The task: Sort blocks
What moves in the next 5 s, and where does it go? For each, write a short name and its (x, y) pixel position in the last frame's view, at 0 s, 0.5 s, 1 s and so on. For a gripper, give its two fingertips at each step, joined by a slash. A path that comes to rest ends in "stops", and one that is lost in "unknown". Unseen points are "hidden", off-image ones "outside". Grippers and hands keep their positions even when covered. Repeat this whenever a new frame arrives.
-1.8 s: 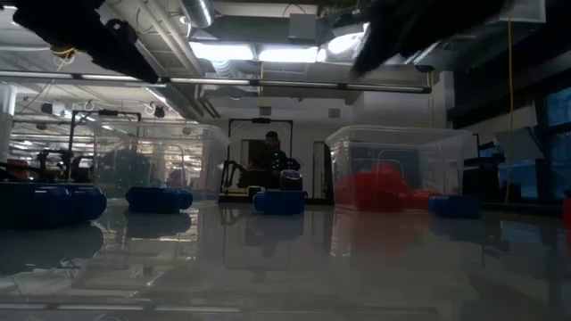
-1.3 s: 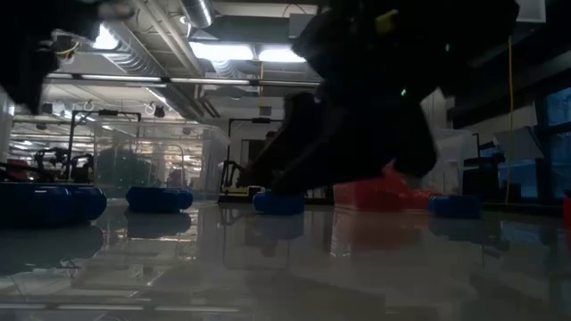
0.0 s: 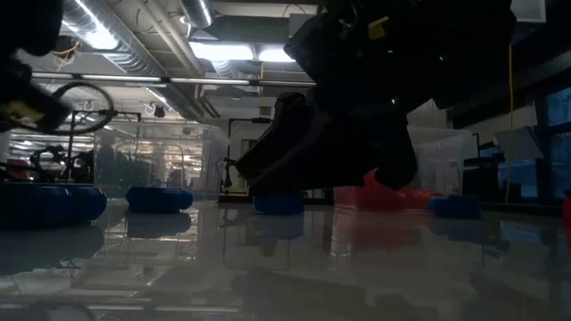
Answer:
green block: hidden hidden hidden hidden (41, 169) (107, 112) (150, 87) (168, 78) (176, 78) (193, 80) hidden
robot's left gripper: outside (15, 160)/outside (37, 173)/(13, 184) (29, 213)/(3, 226) (33, 195)/(16, 199) (128, 118)/(125, 112) (163, 104)/(168, 95) (178, 92)/(184, 82) (184, 89)/(189, 79) (177, 89)/(181, 74) (134, 89)/(132, 79)
robot's right gripper: (251, 191)/(236, 169) (252, 192)/(236, 168) (253, 206)/(236, 179) (252, 215)/(236, 187) (249, 213)/(236, 185) (177, 67)/(196, 64) (179, 62)/(203, 52) (184, 68)/(201, 61) (188, 70)/(190, 69) (197, 65)/(197, 64) outside

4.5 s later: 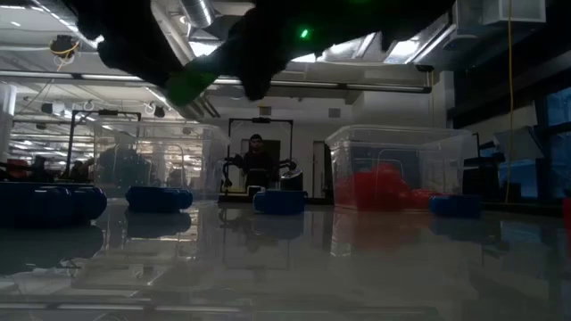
robot's left gripper: (177, 89)/(181, 74) (134, 89)/(132, 79) (133, 87)/(128, 76) (134, 87)/(129, 76) (134, 87)/(129, 76) (119, 94)/(107, 79) outside outside outside outside outside
robot's right gripper: (197, 65)/(197, 64) outside outside outside outside outside (398, 35)/(363, 36) (307, 156)/(290, 131) (299, 161)/(284, 134) stops

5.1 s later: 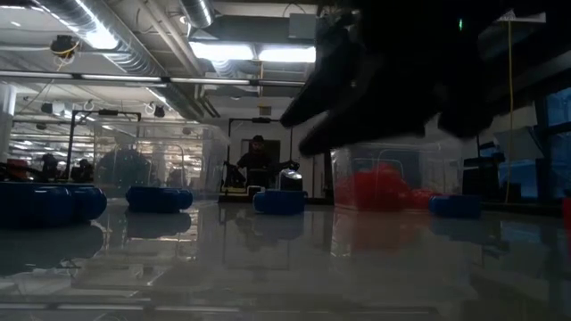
robot's left gripper: outside outside outside outside outside outside (142, 30)/(130, 8) (145, 53)/(137, 37) (146, 53)/(138, 37) (124, 58)/(107, 35) outside
robot's right gripper: (301, 150)/(283, 123) outside outside outside outside outside outside outside outside outside (317, 98)/(286, 76)

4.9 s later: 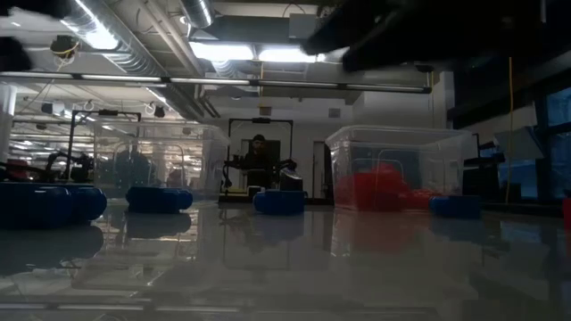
green block: hidden hidden hidden hidden hidden hidden (43, 29) (133, 15) (170, 12) (173, 12) hidden
robot's left gripper: outside outside outside outside outside outside (42, 47)/(42, 47) (162, 21)/(162, 21) (190, 22)/(190, 22) (191, 22)/(191, 20) (193, 0)/outside
robot's right gripper: (341, 67)/(303, 52) (281, 175)/(256, 137) (276, 181)/(252, 140) (273, 176)/(250, 137) (273, 175)/(250, 136) (280, 161)/(255, 125) (275, 61)/(257, 49) outside outside outside outside

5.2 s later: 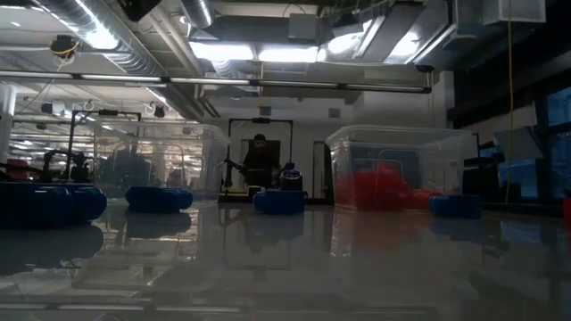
robot's left gripper: outside (164, 26)/(156, 9) (165, 48)/(155, 35) (166, 49)/(156, 36) (138, 54)/(125, 38) (73, 30)/(44, 3) (41, 72)/outside outside outside outside outside
robot's right gripper: outside outside outside outside outside (421, 16)/(383, 12) (382, 143)/(349, 112) (361, 165)/(337, 130) (355, 161)/(332, 126) (354, 160)/(331, 125) (351, 158)/(329, 123)

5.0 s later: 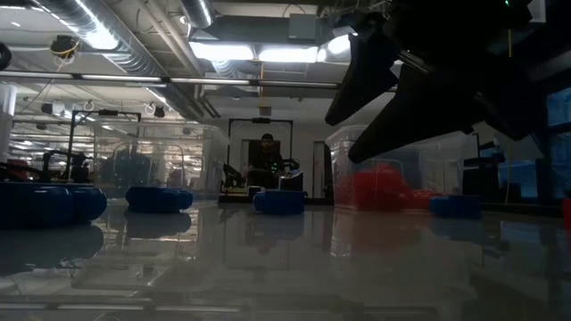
green block: hidden hidden (32, 18) (123, 6) (146, 2) hidden hidden hidden hidden hidden hidden
robot's left gripper: outside outside (62, 5)/outside outside outside outside outside outside outside (183, 8)/outside (175, 38)/(171, 9)
robot's right gripper: (351, 158)/(329, 123) (341, 149)/(319, 114) (279, 116)/(264, 80) (205, 1)/outside (201, 4)/outside outside outside outside outside outside outside

